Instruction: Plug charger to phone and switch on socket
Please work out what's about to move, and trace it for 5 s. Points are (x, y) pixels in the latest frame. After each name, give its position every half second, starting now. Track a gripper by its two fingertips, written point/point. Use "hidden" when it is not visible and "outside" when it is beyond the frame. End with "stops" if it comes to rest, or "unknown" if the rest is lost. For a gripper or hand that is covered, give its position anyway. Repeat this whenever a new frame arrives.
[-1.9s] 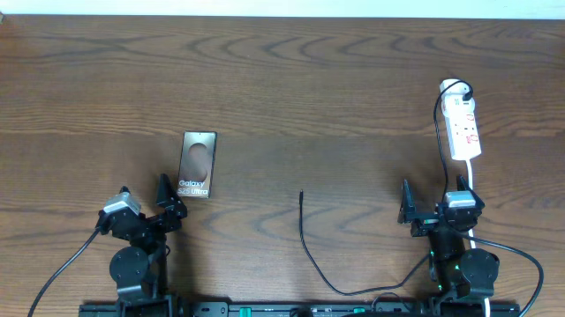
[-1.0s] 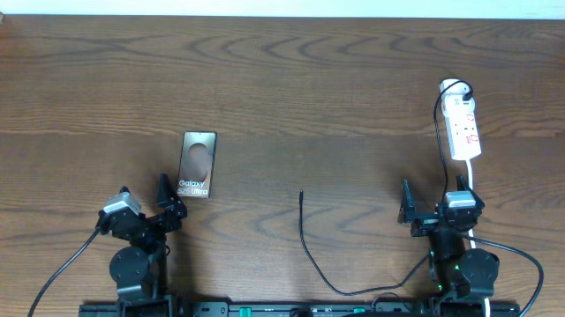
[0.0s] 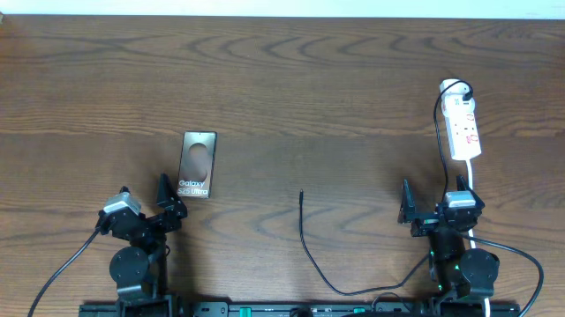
robot's left gripper: (130, 188)/(166, 176) (130, 188)/(165, 176) (130, 188)/(165, 176) (130, 189)/(166, 177) (101, 149)/(144, 135) (130, 128)/(167, 119) (143, 139)/(185, 128) (158, 136)/(201, 137) (160, 138)/(202, 140) (166, 150)/(207, 152) (180, 153)/(219, 157)

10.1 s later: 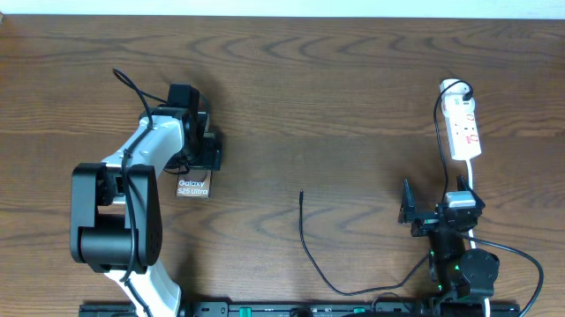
Galaxy smartphone: (197, 165) (197, 165) (197, 165) (197, 165) (197, 165) (197, 165) (197, 167) (192, 145) (230, 128) (252, 113) (237, 108)
robot's left gripper: (184, 163)/(216, 165) (185, 163)/(215, 165) (185, 163)/(215, 165) (186, 163)/(214, 165) (186, 163)/(214, 165) (186, 163)/(214, 165) (186, 166)/(213, 167) (179, 141)/(209, 142) (225, 128)/(248, 119) (246, 122)/(252, 92) (225, 116)/(220, 80)

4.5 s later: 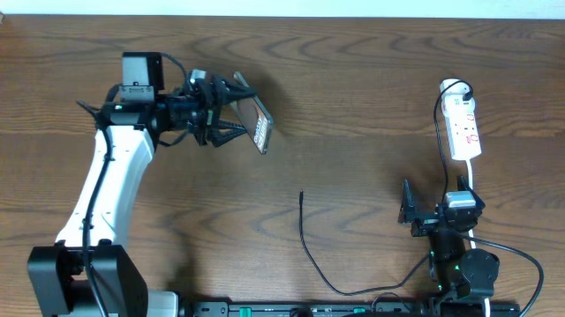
Galaxy smartphone: (252, 113) (237, 108) (222, 104) (210, 100) (210, 101) (215, 102) (220, 109) (227, 132) (239, 144) (250, 152) (257, 155)
robot's left gripper: (246, 122)/(252, 92) (225, 116)/(220, 80) (222, 115)/(216, 79) (213, 113)/(205, 77) (210, 112)/(203, 77) (216, 113)/(212, 80) (218, 120)/(220, 88) (223, 144)/(230, 113) (232, 156)/(242, 125) (246, 165)/(255, 134) (251, 167)/(260, 136)
robot's right gripper: (407, 181)/(456, 177) (407, 181)/(456, 177) (407, 181)/(456, 177) (407, 181)/(456, 177) (400, 181)/(445, 176) (393, 160)/(432, 150) (332, 138)/(340, 136) (273, 161)/(287, 155) (260, 158)/(279, 155) (253, 151)/(272, 157) (253, 156)/(263, 159)

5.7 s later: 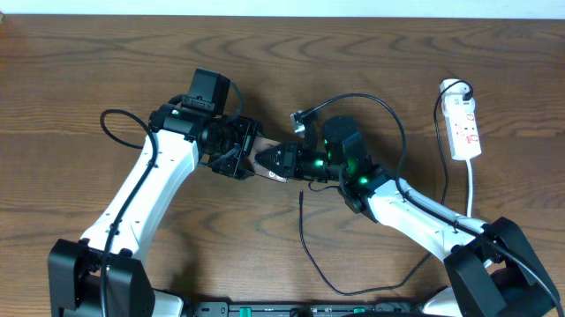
Galaxy smartphone: (259, 157) (259, 157) (262, 156) (275, 150) (281, 135) (287, 119) (289, 106) (275, 105) (266, 107) (261, 111) (259, 113)
robot's left gripper: (254, 169)/(264, 138) (253, 168)/(263, 137) (256, 174)/(269, 136) (238, 161)/(251, 122) (228, 133)/(242, 101) (231, 114)/(244, 88) (236, 101)/(238, 83) (236, 107)/(235, 84) (249, 105)/(249, 81) (246, 103)/(244, 77) (246, 101)/(243, 78)
robot's right gripper: (257, 158)/(262, 159) (261, 158)/(261, 158) (261, 158)/(261, 158) (286, 151)/(287, 151) (305, 132)/(305, 132) (301, 117)/(301, 117) (300, 104)/(300, 104) (282, 108)/(282, 108) (266, 111)/(267, 112) (266, 113)/(266, 114) (262, 117)/(262, 117)

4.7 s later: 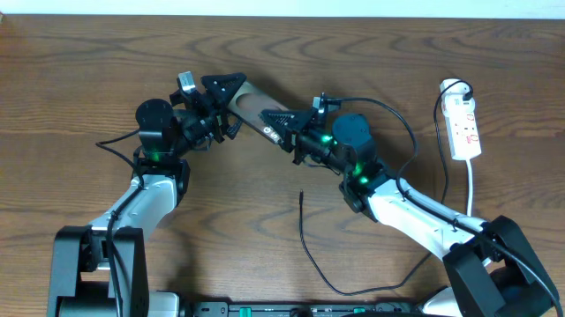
Galaxy smartphone: (260, 112) (258, 113) (253, 115) (254, 115) (255, 117) (223, 124) (191, 130) (185, 132) stops
robot's left gripper: (246, 103)/(243, 76) (246, 99)/(243, 80) (245, 94)/(244, 85) (244, 91)/(244, 90) (244, 93)/(244, 92) (197, 79)/(197, 79) (177, 99)/(177, 98) stops
robot's right gripper: (263, 116)/(263, 116) (262, 117)/(262, 117) (257, 121)/(257, 121) (257, 119)/(257, 120) (255, 105)/(259, 136) (268, 105)/(277, 122) (265, 123)/(290, 137) (296, 152)/(337, 162) (287, 195)/(327, 198) (285, 198)/(317, 201) (286, 197)/(319, 199)

